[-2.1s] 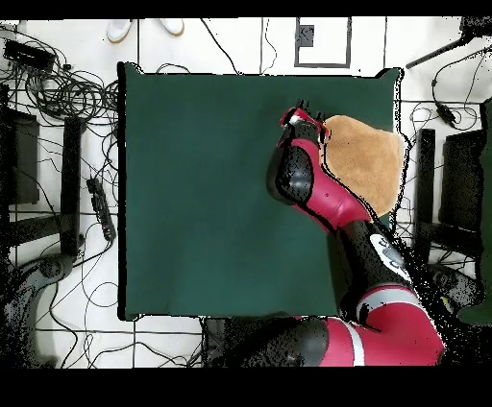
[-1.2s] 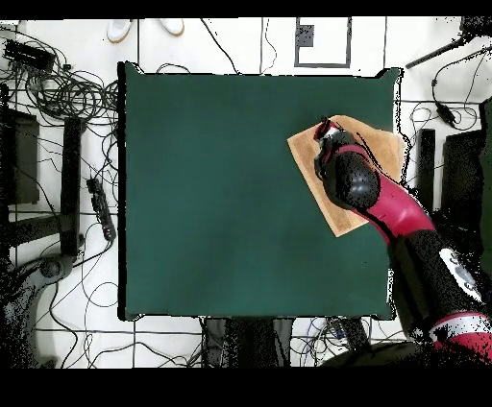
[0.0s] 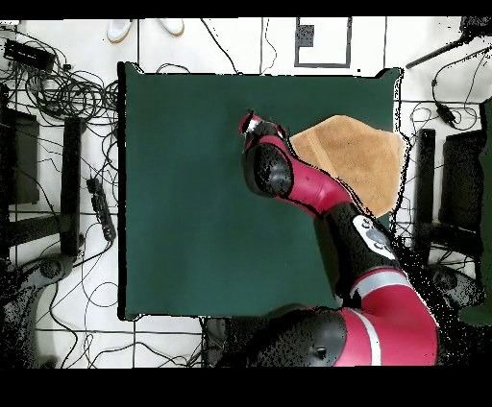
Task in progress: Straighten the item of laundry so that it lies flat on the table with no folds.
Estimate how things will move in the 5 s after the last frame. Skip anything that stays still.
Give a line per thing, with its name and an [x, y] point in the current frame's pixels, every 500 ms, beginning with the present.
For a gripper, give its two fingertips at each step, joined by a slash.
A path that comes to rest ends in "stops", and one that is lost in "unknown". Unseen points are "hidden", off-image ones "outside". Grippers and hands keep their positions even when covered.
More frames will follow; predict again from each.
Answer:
tan towel: [352, 169] [352, 169] [352, 169] [352, 169] [352, 169] [350, 166] [341, 156] stops
gripper: [258, 111]/[271, 117] [276, 129]/[288, 136] [293, 143]/[305, 149] [296, 143]/[309, 149] [299, 131]/[312, 137] [293, 125]/[305, 131] [280, 113]/[291, 120] [276, 113]/[288, 120] [270, 122]/[282, 129] [272, 129]/[285, 135] [272, 132]/[285, 138]

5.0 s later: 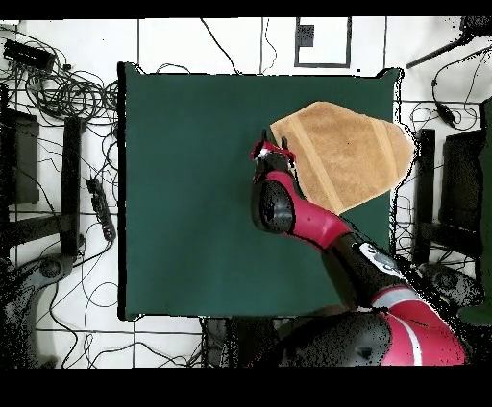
gripper: [271, 131]/[284, 137] [261, 121]/[272, 128] [261, 120]/[273, 128] [263, 123]/[275, 130] [282, 121]/[294, 129] [282, 115]/[295, 123] [266, 124]/[278, 132] [264, 133]/[276, 140] [267, 124]/[279, 132] [274, 106]/[287, 115] [292, 106]/[304, 116]

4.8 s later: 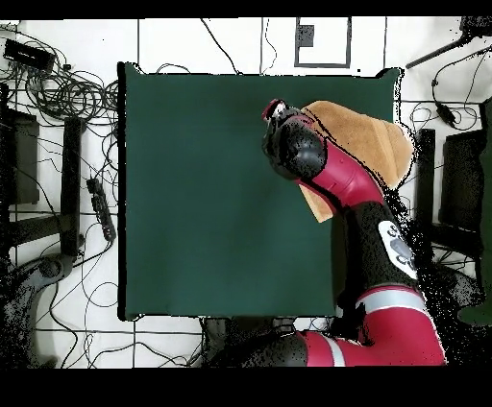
gripper: [286, 104]/[299, 113] [287, 112]/[299, 121] [266, 117]/[279, 125] [290, 118]/[301, 127] [300, 124]/[311, 133] [284, 125]/[296, 133] [284, 125]/[296, 133] [284, 125]/[296, 133] [288, 114]/[301, 123] [289, 101]/[302, 110] [270, 101]/[283, 110]

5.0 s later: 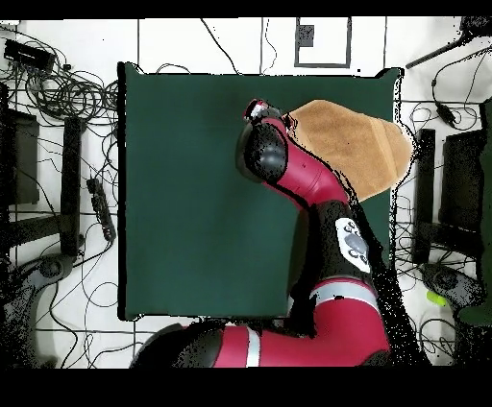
gripper: [270, 101]/[283, 110] [277, 100]/[290, 109] [290, 114]/[301, 123] [268, 123]/[280, 132] [266, 120]/[278, 128] [267, 115]/[279, 123] [270, 107]/[282, 115] [271, 105]/[283, 113] [271, 104]/[283, 112] [272, 104]/[284, 112] [276, 101]/[287, 110]

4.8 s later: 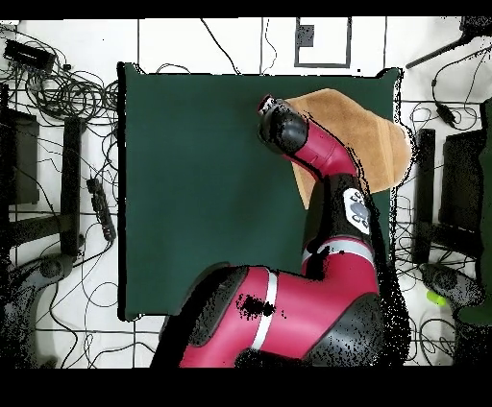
gripper: [275, 102]/[287, 110] [276, 102]/[287, 111] [276, 102]/[287, 111] [275, 105]/[287, 113] [277, 106]/[286, 112] [285, 111]/[285, 111] [285, 111]/[285, 111] [284, 110]/[284, 110] [284, 111]/[284, 111] [270, 108]/[270, 108] [264, 109]/[264, 109]

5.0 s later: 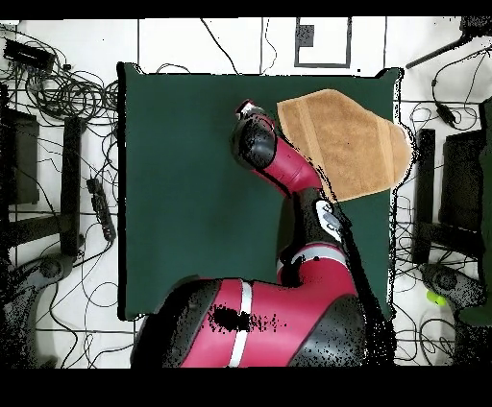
gripper: [265, 109]/[265, 109] [282, 119]/[282, 119] [294, 125]/[294, 125] [288, 123]/[290, 126] [282, 119]/[290, 130] [280, 117]/[289, 128] [275, 116]/[284, 126] [274, 107]/[284, 117] [291, 101]/[301, 111] [295, 102]/[305, 112] [293, 98]/[304, 108]

